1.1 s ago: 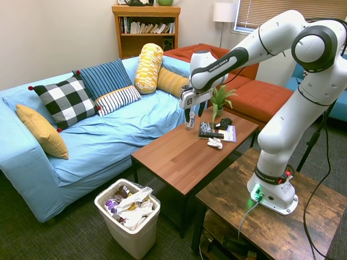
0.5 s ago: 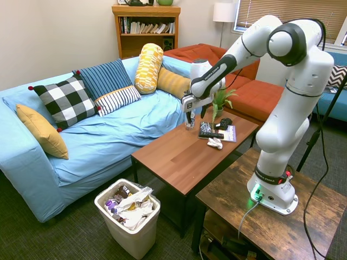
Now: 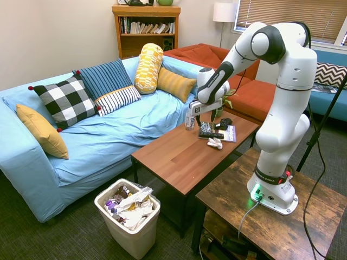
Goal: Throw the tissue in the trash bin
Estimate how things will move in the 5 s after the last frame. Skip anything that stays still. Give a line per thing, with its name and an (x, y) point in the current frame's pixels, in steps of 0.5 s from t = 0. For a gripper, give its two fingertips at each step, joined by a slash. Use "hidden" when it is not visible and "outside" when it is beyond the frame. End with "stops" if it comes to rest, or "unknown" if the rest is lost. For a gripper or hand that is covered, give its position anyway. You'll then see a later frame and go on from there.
crumpled white tissue: (215, 144) (215, 144) (215, 144) (215, 144) (215, 144) (215, 146) (209, 141) (181, 131) (148, 147) (128, 177) (123, 188)
robot gripper: (200, 126)/(212, 121) (204, 137)/(216, 132) (206, 142)/(218, 137) (208, 146)/(219, 141) (209, 145)/(216, 141) (210, 145)/(214, 143) (205, 140)/(208, 138) (177, 129)/(180, 128) (143, 147)/(146, 145) (122, 176)/(124, 174) (116, 182)/(122, 179)

